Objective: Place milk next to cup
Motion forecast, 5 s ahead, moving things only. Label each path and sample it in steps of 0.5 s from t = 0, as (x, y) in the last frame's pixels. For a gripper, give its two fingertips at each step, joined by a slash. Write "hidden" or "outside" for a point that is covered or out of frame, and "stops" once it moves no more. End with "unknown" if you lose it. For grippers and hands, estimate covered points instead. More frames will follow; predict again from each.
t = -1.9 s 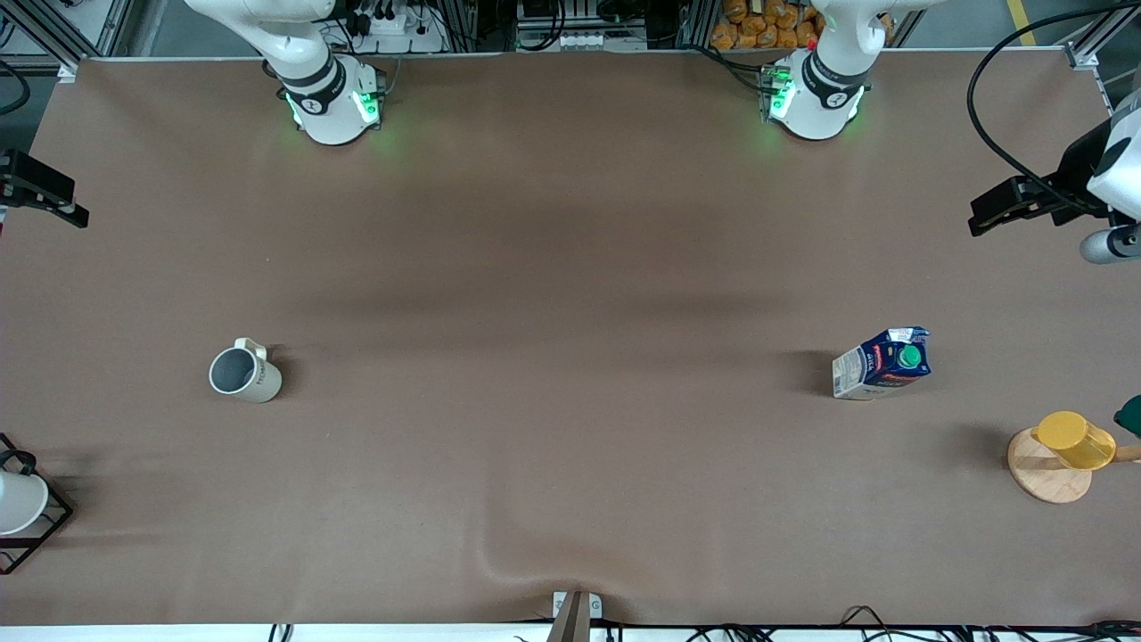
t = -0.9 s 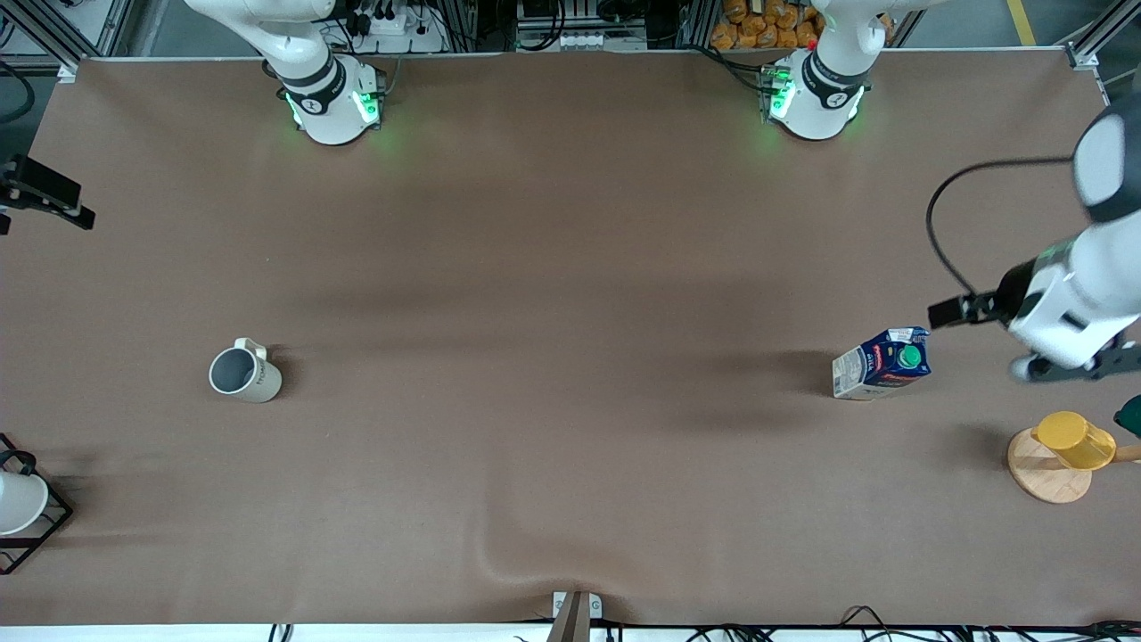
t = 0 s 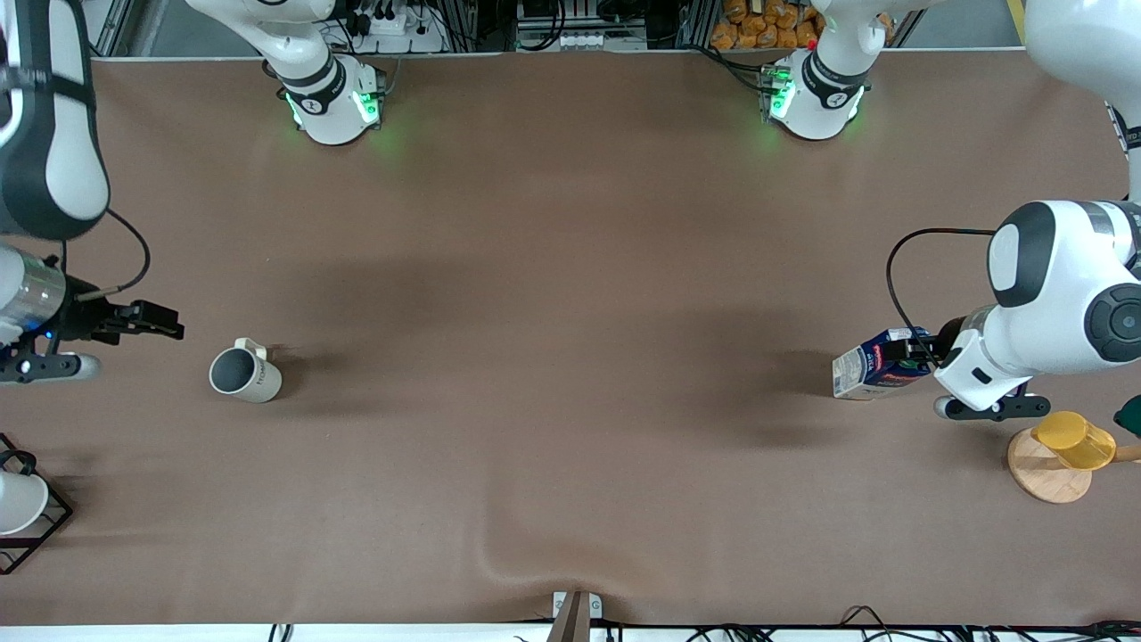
white mug: (244, 371) (244, 371) (244, 371) (259, 377) (291, 383) (353, 377) (438, 370) (499, 364) (539, 357) (574, 351) (575, 351)
blue and white milk carton: (881, 364) (881, 364) (881, 364) (883, 368) (886, 373) (885, 365) (873, 351) (853, 342) (828, 334) (805, 327) (783, 317)
robot's left gripper: (890, 354)/(948, 351) (881, 353)/(937, 350) (886, 357)/(930, 354) (892, 359)/(915, 358) (900, 365)/(923, 364) (900, 361)/(923, 360) (888, 335)/(913, 335) (861, 332)/(886, 331) (825, 322)/(850, 322) (809, 310)/(834, 309) (790, 301)/(814, 300)
robot's right gripper: (119, 339)/(179, 334) (146, 365)/(194, 359) (189, 382)/(219, 376) (221, 383)/(223, 382) (254, 392)/(255, 391) (315, 381)/(317, 381) (402, 369)/(404, 369) (508, 349)/(510, 350) (531, 347)/(533, 347) (551, 340)/(553, 341) (549, 338)/(564, 344)

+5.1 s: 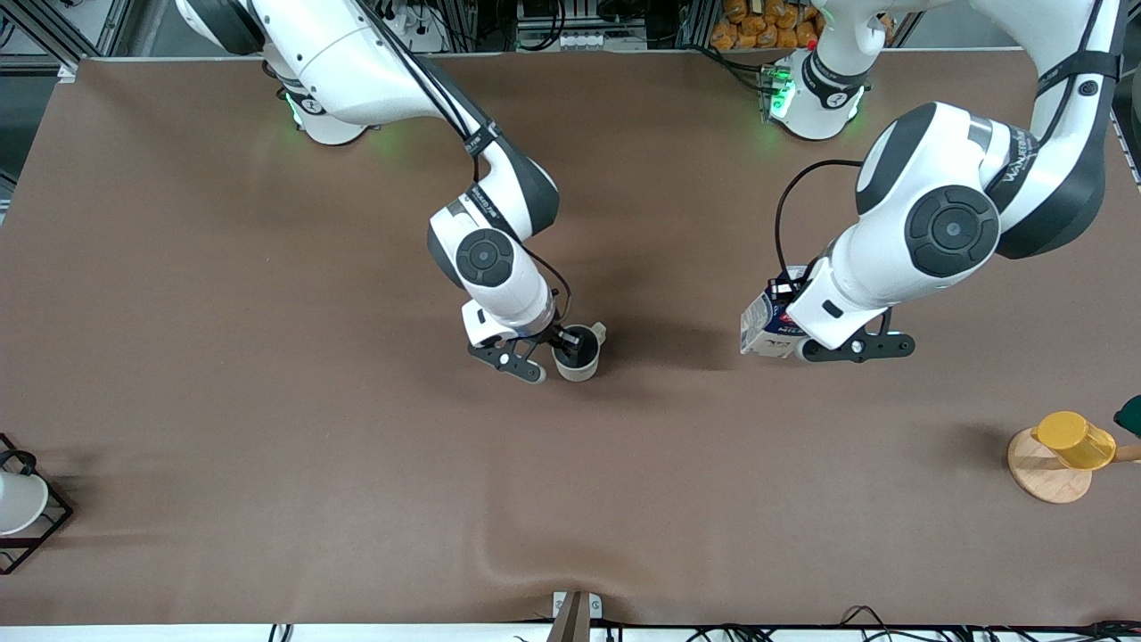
blue and white milk carton: (777, 314) (757, 303) (718, 286) (647, 268) (607, 271) (591, 284) (586, 293) stops
robot's left gripper: (787, 300)/(811, 298) (772, 292)/(797, 290) (723, 267)/(747, 264) (638, 249)/(660, 243) (588, 251)/(609, 247) (582, 272)/(603, 269) (576, 281)/(597, 278) (563, 283)/(601, 277) (551, 270)/(605, 263) (723, 292)/(791, 287) (875, 294)/(947, 285)
robot's right gripper: (543, 339)/(568, 349) (481, 336)/(528, 359) (351, 352)/(406, 367) (222, 356)/(282, 357) (82, 349)/(150, 338) (17, 311)/(93, 293) (4, 279)/(81, 264) (9, 258)/(85, 245) (24, 251)/(101, 240) stops

